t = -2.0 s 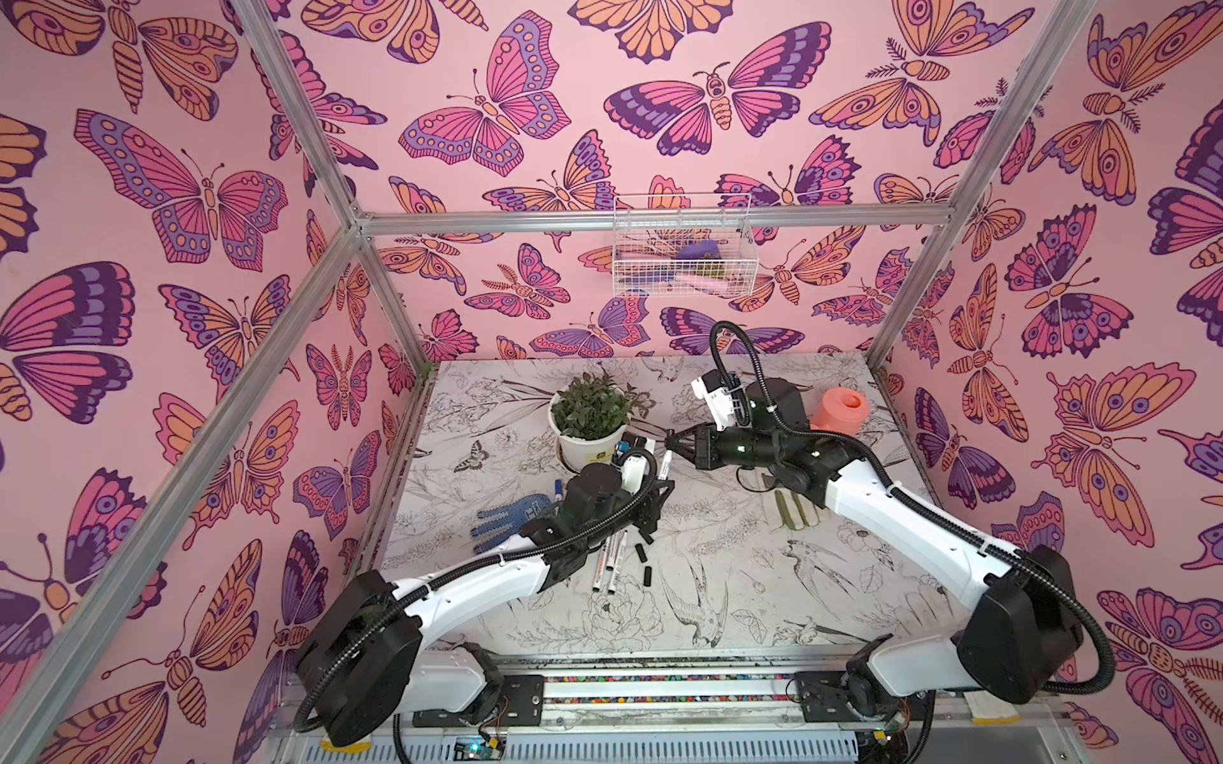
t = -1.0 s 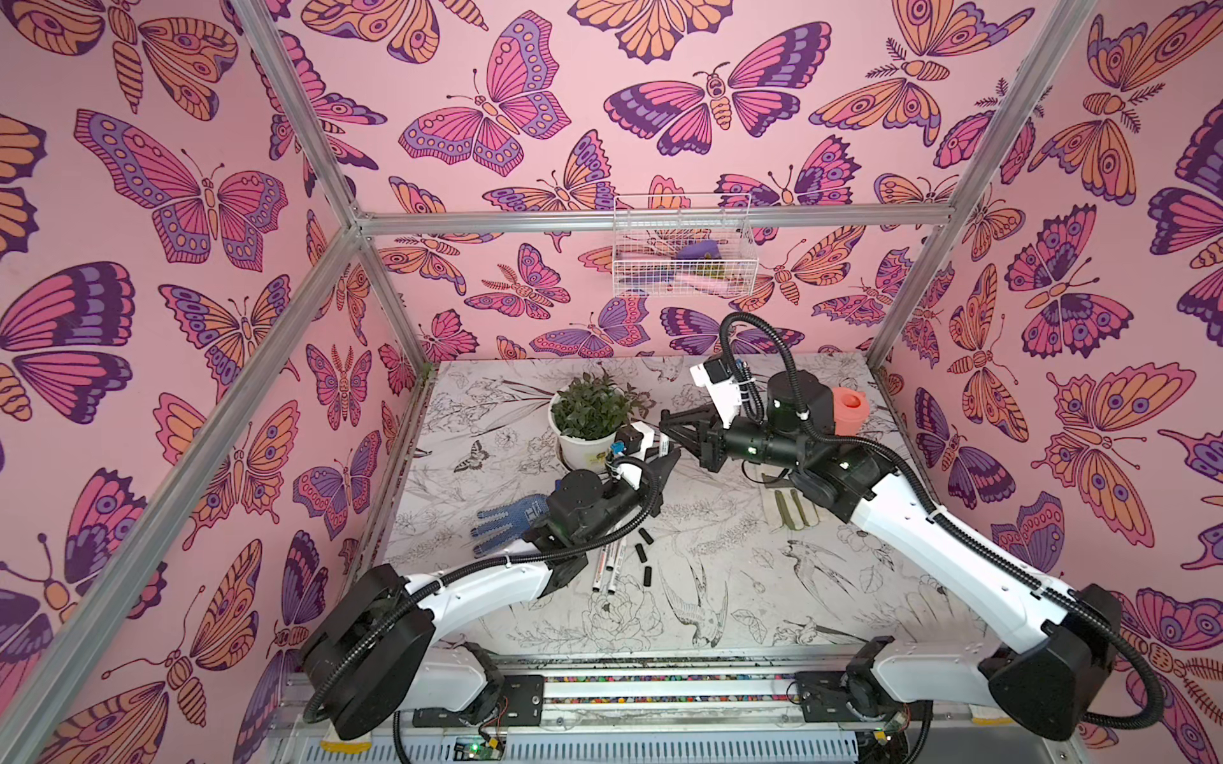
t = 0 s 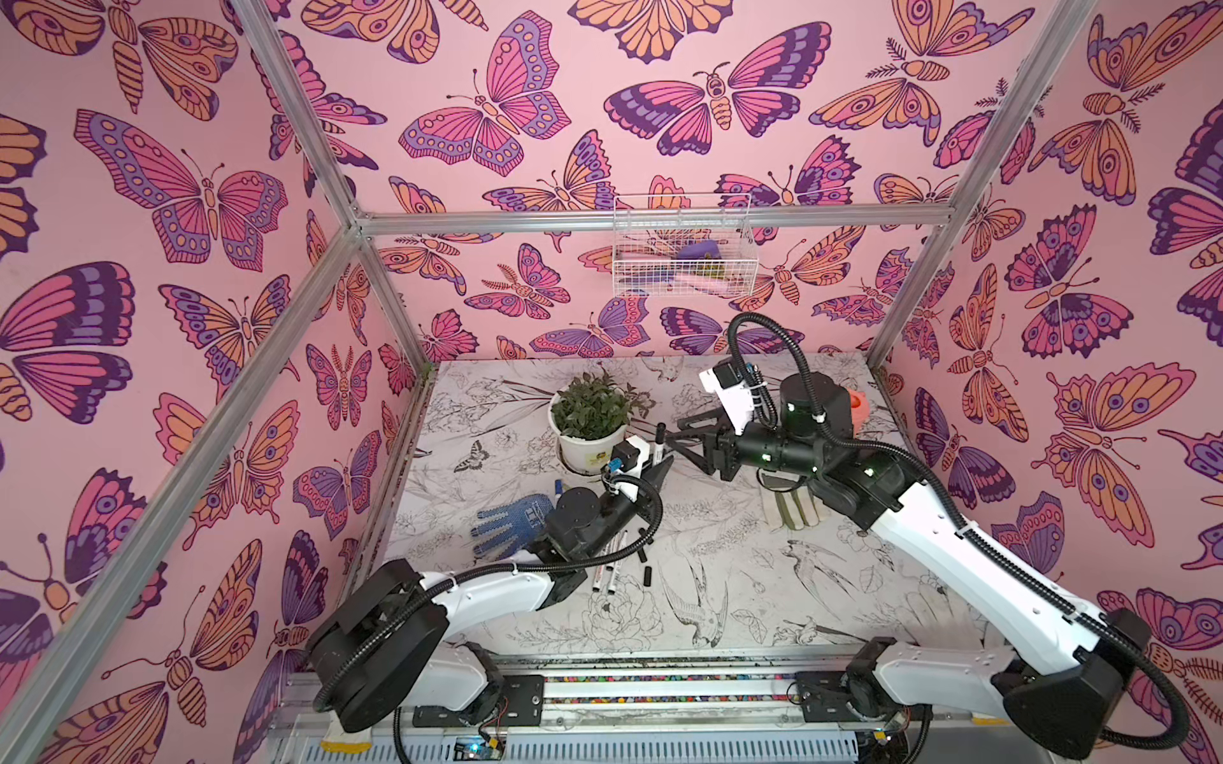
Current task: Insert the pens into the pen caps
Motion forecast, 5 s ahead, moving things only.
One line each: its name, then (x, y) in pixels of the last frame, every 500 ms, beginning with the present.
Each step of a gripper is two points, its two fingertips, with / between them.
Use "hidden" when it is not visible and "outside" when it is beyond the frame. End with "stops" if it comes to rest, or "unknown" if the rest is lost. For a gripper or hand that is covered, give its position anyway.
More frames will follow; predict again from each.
white pen: (654, 468) (658, 474) (659, 477) (659, 478) (658, 470) (657, 458) (657, 447) stops
black pen cap: (659, 434) (664, 440) (665, 442) (666, 443) (667, 437) (667, 426) (666, 413) stops
left gripper: (652, 460)/(673, 458) (655, 468)/(676, 464) (656, 471)/(677, 467) (657, 472)/(678, 468) (654, 469)/(674, 466) (654, 460)/(671, 459) (654, 446)/(673, 446) (654, 440)/(673, 442) stops
right gripper: (675, 422)/(671, 445) (661, 422)/(662, 436) (657, 425)/(658, 435) (658, 427)/(658, 437) (661, 421)/(662, 431) (660, 415)/(662, 424) (658, 402)/(660, 412) (659, 399)/(661, 409) (663, 403)/(664, 414) stops

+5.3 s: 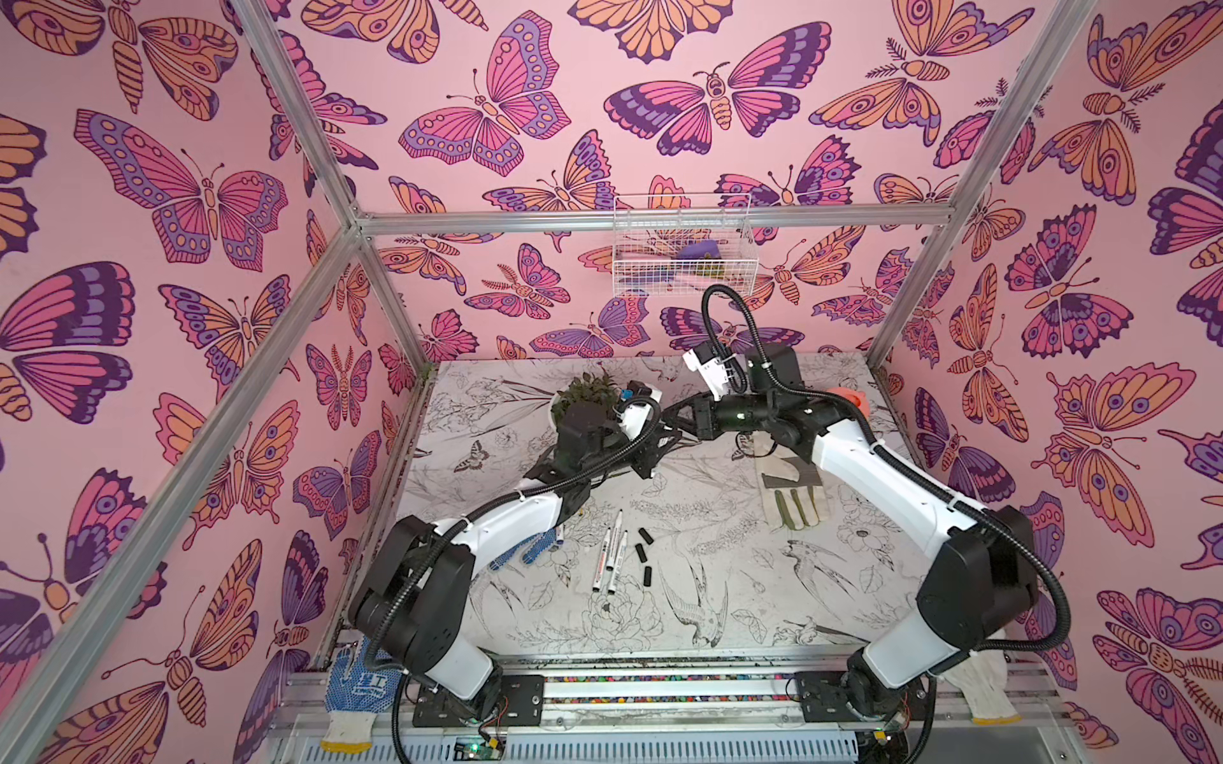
white pen: (657, 439) (639, 467) (591, 486) (549, 512) (545, 512) (545, 512) (545, 512) (545, 512) (545, 512) (545, 512) hidden
black pen cap: (667, 416) (650, 440) (621, 437) hidden hidden hidden (550, 493) (550, 493) (550, 493) (550, 493) hidden
white pen: (602, 563) (602, 563) (602, 563) (602, 563) (602, 563) (602, 563) (602, 563) hidden hidden hidden (648, 474)
left gripper: (655, 434)/(678, 437) (639, 457)/(660, 458) (586, 478)/(603, 474) (546, 518)/(564, 516) (543, 523)/(564, 521) (568, 544)/(588, 542) (591, 577)/(608, 575) (588, 594)/(605, 591) (592, 589)/(608, 586) (609, 544)/(623, 544) (638, 482)/(653, 485)
right gripper: (661, 413)/(663, 422) (675, 428)/(677, 437) (694, 417)/(696, 424) (694, 422)/(696, 430) (695, 425)/(696, 433) (696, 426)/(696, 434) (695, 427)/(697, 434) (694, 429)/(696, 436) (694, 431)/(696, 439) (684, 440)/(686, 448) (664, 450)/(666, 458)

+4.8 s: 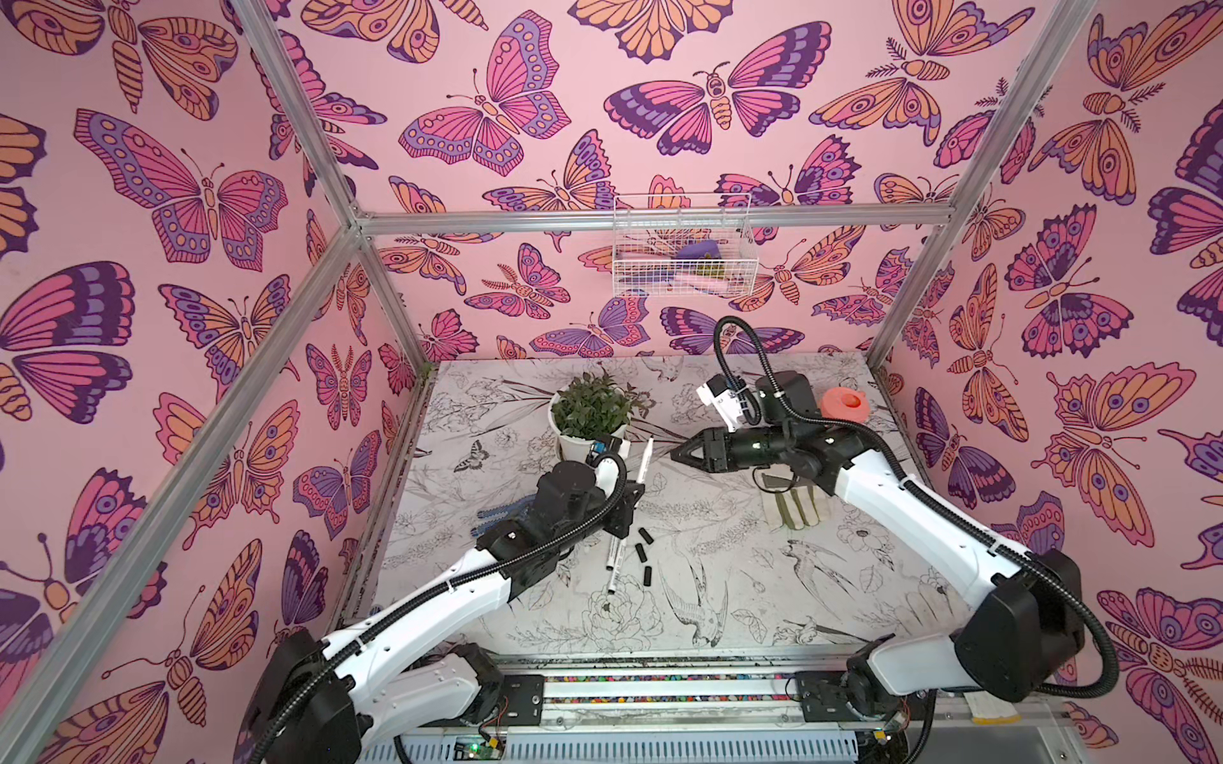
white pen: (642, 472) (657, 478) (656, 474) (652, 475) (601, 473) (569, 471) (564, 471) (565, 473) (589, 475) (648, 481) (652, 479)
black pen cap: (644, 535) (644, 535) (644, 535) (644, 535) (644, 535) (644, 535) (644, 535) (644, 535) (665, 509) (684, 420) (665, 424)
left gripper: (631, 487)/(646, 489) (650, 476)/(665, 479) (653, 474)/(673, 478) (652, 471)/(673, 473) (603, 483)/(622, 487) (571, 490)/(588, 495) (564, 492)/(581, 496) (565, 494)/(581, 498) (585, 489)/(601, 489) (642, 489)/(659, 491) (646, 485)/(665, 487)
right gripper: (671, 451)/(673, 458) (654, 449)/(655, 458) (650, 447)/(652, 457) (650, 448)/(652, 458) (650, 474)/(654, 484) (642, 513)/(652, 523) (636, 531)/(650, 541) (636, 533)/(648, 541) (659, 505)/(669, 515) (682, 413)/(684, 424) (663, 416)/(665, 428)

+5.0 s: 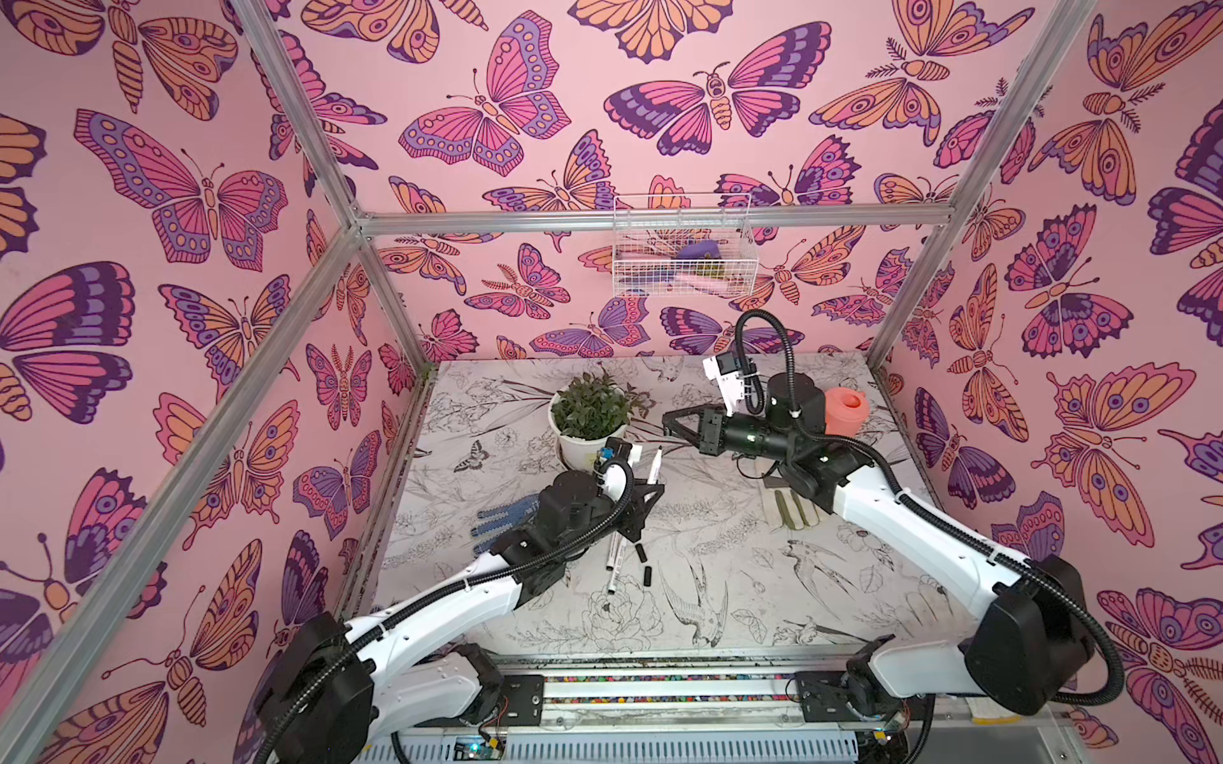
white pen: (652, 479) (650, 479) (648, 479) (650, 476) (654, 470) (655, 462) (658, 461) (660, 465) (662, 461) (666, 450) (672, 438)
black pen cap: (665, 424) (655, 435) (655, 436) (655, 437) (659, 432) (662, 424) (666, 424) (667, 431) (669, 427) (674, 414) (681, 403)
left gripper: (646, 485)/(665, 487) (644, 485)/(663, 487) (642, 484)/(661, 486) (644, 479)/(663, 481) (650, 470)/(669, 470) (651, 459)/(671, 458) (654, 457)/(675, 455) (655, 462)/(676, 461) (657, 458)/(677, 458) (660, 447)/(679, 447) (666, 436)/(686, 436)
right gripper: (663, 416)/(665, 428) (652, 426)/(654, 435) (651, 426)/(653, 436) (650, 428)/(652, 437) (655, 422)/(657, 432) (669, 426)/(668, 440) (673, 419)/(671, 436) (663, 415)/(664, 428) (663, 412)/(665, 423) (669, 400)/(671, 410) (675, 390)/(677, 399)

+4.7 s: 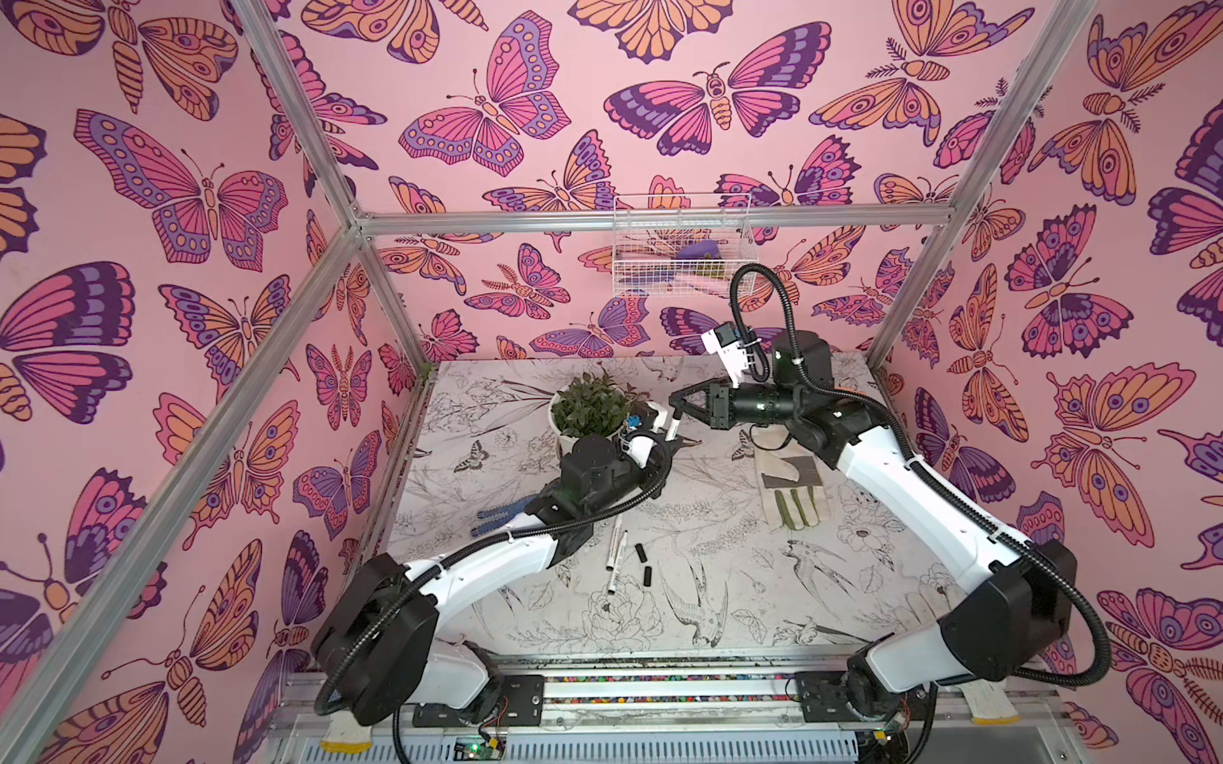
white pen: (667, 445) (675, 434) (665, 437) (665, 441) (669, 451) (666, 481) (598, 492) (540, 507) (527, 516) stops
black pen cap: (676, 409) (684, 399) (675, 405) (675, 410) (679, 419) (674, 450) (601, 460) hidden hidden hidden hidden
left gripper: (661, 443)/(680, 443) (669, 432)/(690, 432) (659, 437)/(680, 439) (659, 441)/(680, 442) (664, 449)/(686, 451) (661, 483)/(681, 483) (595, 498)/(613, 499) (536, 513)/(553, 513) (524, 525)/(543, 522) (529, 528)/(552, 524) (573, 556)/(594, 556)
right gripper: (671, 395)/(673, 405) (678, 386)/(680, 395) (667, 393)/(669, 403) (667, 400)/(669, 409) (671, 410)/(673, 420) (690, 410)/(691, 419) (708, 402)/(709, 410) stops

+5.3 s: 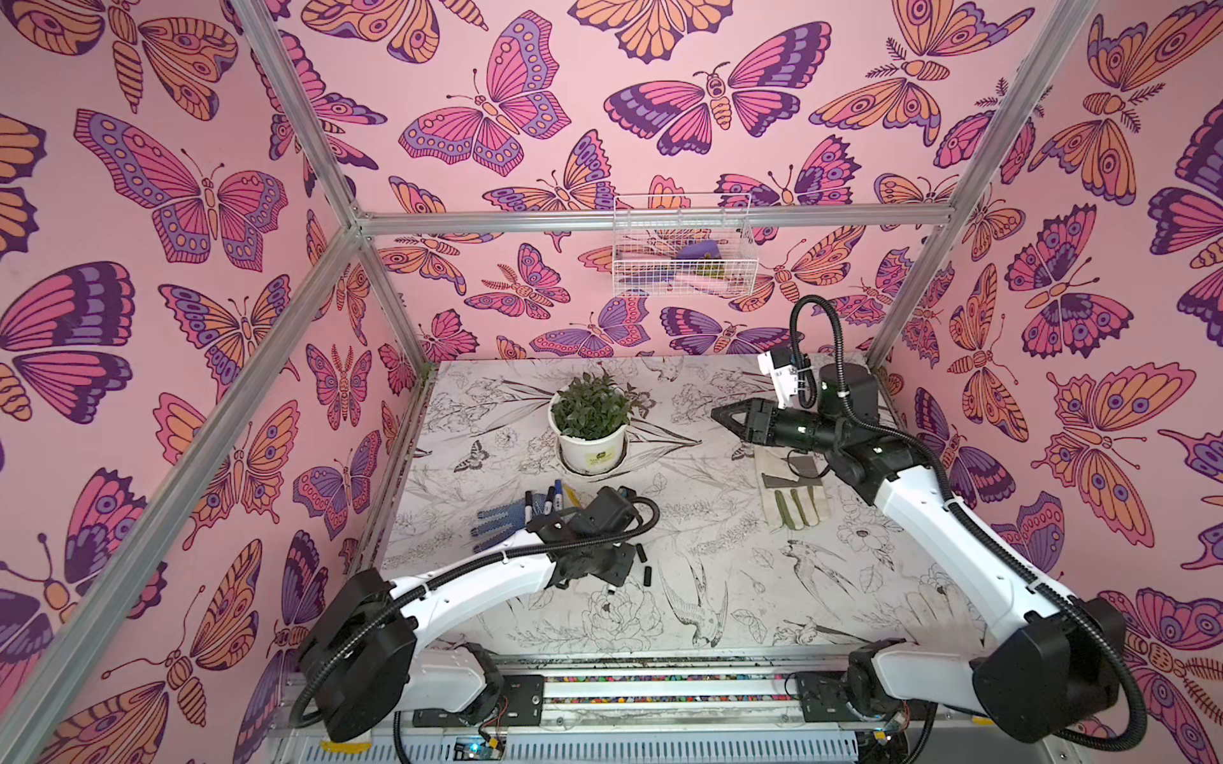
white pen: (617, 563) hidden hidden hidden (640, 485) (649, 479) (656, 474) (658, 471) (659, 470) (633, 460) (609, 458)
black pen cap: (640, 552) hidden hidden hidden (663, 554) (671, 555) (682, 556) (688, 556) (693, 557) (694, 558) hidden
left gripper: (608, 581)/(627, 583) (615, 588)/(636, 590) (617, 590)/(636, 592) (620, 590)/(635, 592) (628, 519)/(643, 521) (641, 483)/(656, 484) (650, 473)/(665, 472) (653, 469)/(669, 469) (655, 468)/(673, 470) (629, 470)/(647, 474) (606, 476)/(623, 479)
right gripper: (711, 409)/(713, 416) (709, 414)/(711, 422) (711, 414)/(713, 422) (711, 416)/(713, 424) (698, 423)/(700, 432) (674, 433)/(676, 441) (660, 437)/(662, 445) (660, 438)/(662, 446) (661, 439)/(663, 448) (669, 464)/(672, 474) (675, 537)/(687, 547)

